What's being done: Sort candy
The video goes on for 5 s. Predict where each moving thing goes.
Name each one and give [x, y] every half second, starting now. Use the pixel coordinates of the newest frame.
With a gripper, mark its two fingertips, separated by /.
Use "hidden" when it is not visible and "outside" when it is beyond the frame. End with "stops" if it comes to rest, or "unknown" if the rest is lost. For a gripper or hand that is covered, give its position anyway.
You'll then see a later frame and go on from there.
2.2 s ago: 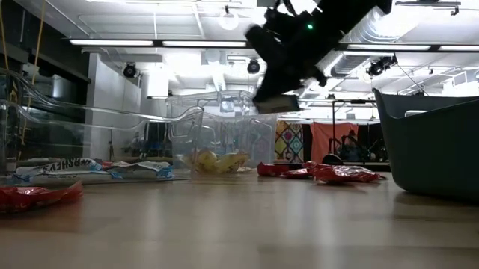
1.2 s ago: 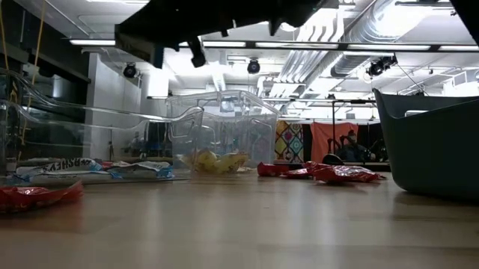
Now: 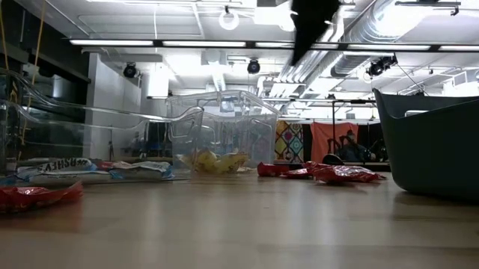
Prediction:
white Hershey's candy bar: hidden hidden hidden hidden hidden hidden hidden [304, 128] [233, 71] [175, 30] [161, 66]
robot's right gripper: [291, 66]/[295, 59] [324, 114]/[332, 118] [329, 143]/[328, 141] [321, 165]/[321, 159] [321, 166]/[321, 161] [328, 186]/[326, 179] [328, 174]/[328, 173] [328, 120]/[328, 120] [274, 60]/[274, 60] [181, 24]/[181, 24] [175, 38]/[175, 38]

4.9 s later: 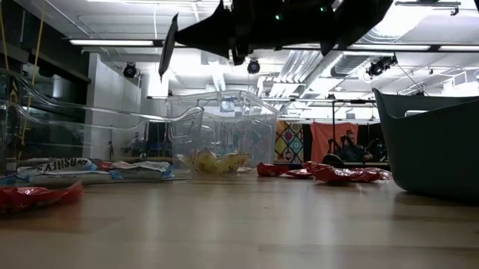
white Hershey's candy bar: [168, 46] [131, 147] [123, 167] stops
red candy packet: [337, 174] [337, 174] [337, 174] [337, 174] [335, 175] [330, 176] [314, 136] [306, 28] hidden hidden hidden
robot's left gripper: outside outside outside outside [122, 1]/outside [122, 9]/outside [124, 2]/outside outside outside outside outside
robot's right gripper: [177, 38]/[177, 38] [171, 37]/[176, 43] [202, 26]/[211, 34] [310, 89]/[313, 89] [325, 154]/[329, 150] [320, 183]/[328, 177] [311, 143]/[311, 143] [281, 17]/[281, 17] outside outside outside

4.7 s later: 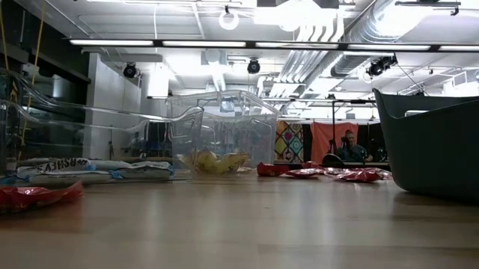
red candy packet: [303, 173] [303, 173] [303, 173] [303, 173] [303, 173] [303, 173] [303, 173] [303, 173] [306, 169] [316, 142] [353, 45]
robot's left gripper: outside outside outside outside [209, 19]/[204, 11] [181, 61]/[175, 53] [178, 46]/[174, 37] [179, 43]/[175, 33] [179, 39]/[176, 28] [178, 28]/[174, 16] outside
robot's right gripper: outside outside outside [376, 28]/[368, 49] [339, 33]/[344, 29] [310, 109]/[320, 113] [300, 159]/[312, 161] [300, 163]/[312, 164] [299, 175]/[311, 174] [312, 149]/[312, 149] [349, 44]/[349, 44]

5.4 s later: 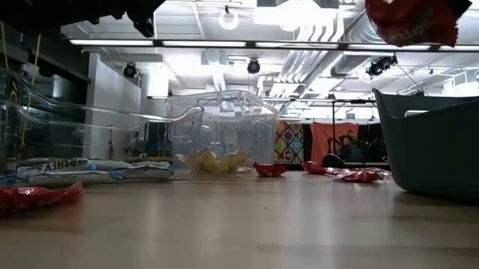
red candy packet: [412, 20] [455, 81] hidden hidden hidden hidden hidden hidden hidden hidden hidden
red candy packet: [317, 168] [317, 168] [317, 168] [317, 168] [317, 168] [318, 168] [323, 169] [322, 157] [344, 93] [402, 47] [449, 72]
robot's left gripper: outside outside outside outside outside outside outside [174, 7]/outside stops
robot's right gripper: [394, 29]/[394, 29] [453, 98]/[453, 98] outside outside [316, 35]/[325, 41] [314, 140]/[325, 141] [302, 163]/[313, 162] [321, 165]/[322, 165] [314, 97]/[314, 97] [443, 0]/[443, 1] outside/[478, 53]

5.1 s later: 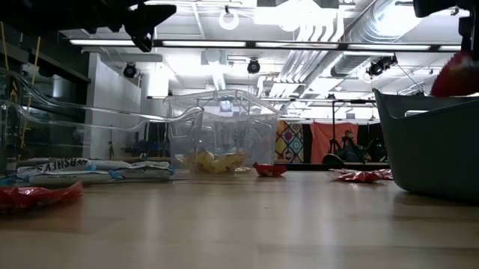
red candy packet: [270, 170] [270, 170] [270, 170] [270, 170] [270, 168] [270, 161] [285, 145] [357, 95] [430, 46] [473, 16] hidden
robot's right gripper: outside outside outside [285, 138]/[293, 136] [269, 170]/[277, 165] [274, 167]/[275, 167] [276, 138]/[276, 138] [320, 55]/[320, 55] outside outside outside

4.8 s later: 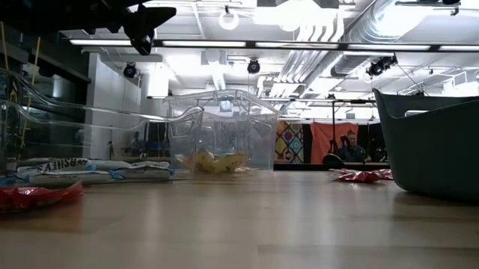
red candy packet: [358, 176] [358, 176] [358, 176] [358, 176] [357, 176] [324, 136] [355, 97] [431, 48] hidden hidden hidden
dark gray plastic basket: [445, 146] [445, 146] [445, 146] [445, 146] [445, 146] [445, 146] [458, 144] [473, 138] [478, 134] stops
robot's left gripper: [173, 10]/outside [173, 10]/outside [174, 9]/outside [173, 10]/outside [173, 10]/outside [173, 10]/outside [172, 23]/[163, 8] [173, 14]/outside stops
robot's right gripper: outside [414, 15]/[414, 38] [316, 66]/[326, 75] [348, 164]/[356, 164] [356, 186]/[362, 182] [335, 152]/[336, 152] [344, 91]/[344, 91] [430, 34]/[429, 35] outside outside [327, 55]/[338, 57]

